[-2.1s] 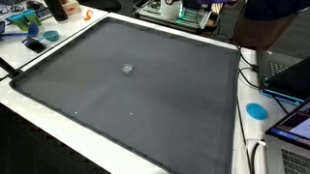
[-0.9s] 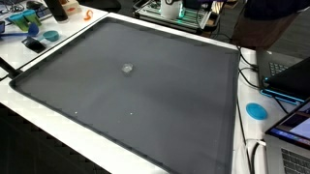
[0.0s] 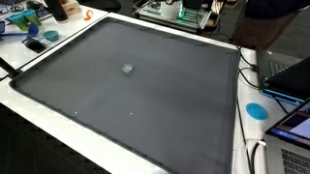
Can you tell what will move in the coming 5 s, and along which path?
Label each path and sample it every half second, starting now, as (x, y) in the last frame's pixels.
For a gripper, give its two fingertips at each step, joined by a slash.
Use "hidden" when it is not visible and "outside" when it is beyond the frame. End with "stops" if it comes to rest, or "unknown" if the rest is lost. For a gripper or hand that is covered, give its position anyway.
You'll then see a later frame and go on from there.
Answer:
white plastic scraper with markers: hidden hidden hidden hidden (151, 2) (143, 13) (135, 23) (128, 34) (124, 48) (128, 56) (128, 58)
gripper: outside outside outside outside outside (137, 18)/(138, 19) (131, 29)/(132, 30) (130, 32)/(131, 33) (126, 47)/(127, 48) (128, 57)/(129, 57) (128, 58)/(129, 59)

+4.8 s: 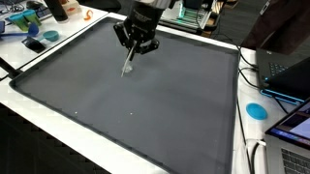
white plastic scraper with markers: (129, 58) (127, 58) (121, 58) (117, 56) (113, 53) (110, 48) (115, 46) (117, 40) (116, 35) (114, 34) (110, 34)
gripper: (129, 59)/(130, 59) (127, 58)/(128, 59) (122, 58)/(123, 59) (116, 53)/(117, 54) (115, 52)/(116, 53) (110, 48)/(111, 48) (116, 47)/(117, 47) (118, 41)/(119, 41) (118, 37)/(119, 37) (115, 37)/(116, 37) (112, 37)/(112, 37)

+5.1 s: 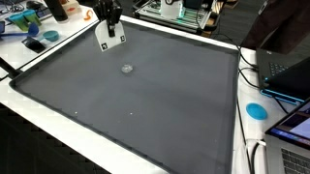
white plastic scraper with markers: (110, 34) (110, 34) (111, 35) (116, 33) (121, 29) (125, 24) (125, 24) (125, 37) (126, 50) (125, 54) (124, 59)
gripper: (112, 37)/(112, 37) (111, 38)/(112, 38) (111, 37)/(112, 38) (119, 37)/(120, 37) (121, 31)/(122, 31) (125, 25)/(126, 26) (125, 25)/(126, 25) (123, 37)/(124, 37) (127, 51)/(128, 51) (127, 59)/(127, 59) (124, 61)/(125, 61)

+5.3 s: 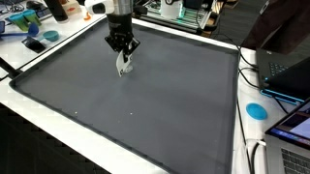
white plastic scraper with markers: (124, 62) (123, 63) (123, 65) (123, 63) (123, 61) (124, 59) (124, 57) (126, 54) (127, 51) (126, 48) (124, 43)
gripper: (125, 62)/(125, 62) (124, 64)/(125, 64) (123, 64)/(124, 65) (123, 63)/(124, 63) (124, 60)/(125, 60) (124, 58)/(125, 58) (124, 56)/(125, 56) (126, 54)/(126, 54) (129, 51)/(129, 51) (126, 48)/(127, 48) (124, 42)/(125, 42)

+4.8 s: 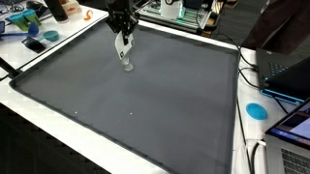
white plastic scraper with markers: (124, 44) (123, 40) (122, 37) (122, 30) (126, 26) (128, 34) (126, 46) (125, 52) (125, 55) (124, 58) (119, 61)
gripper: (125, 44)/(126, 44) (124, 41)/(125, 41) (122, 40)/(123, 40) (122, 30)/(123, 31) (126, 24)/(127, 25) (130, 35)/(131, 35) (128, 46)/(129, 47) (126, 51)/(127, 51) (129, 51)/(129, 52) (128, 56)/(128, 56) (123, 58)/(124, 58)

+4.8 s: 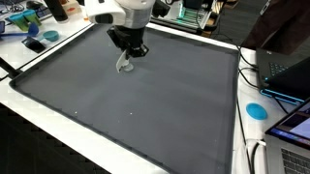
white plastic scraper with markers: (123, 60) (114, 62) (103, 60) (97, 54) (100, 46) (104, 40) (110, 37) (114, 35) (118, 34) (121, 32) (124, 28)
gripper: (126, 57)/(126, 57) (117, 60)/(118, 61) (104, 59)/(105, 59) (98, 54)/(99, 54) (101, 47)/(102, 47) (106, 41)/(106, 41) (112, 38)/(112, 38) (116, 37)/(117, 37) (119, 36)/(120, 36) (122, 34)/(123, 34) (123, 31)/(124, 31)

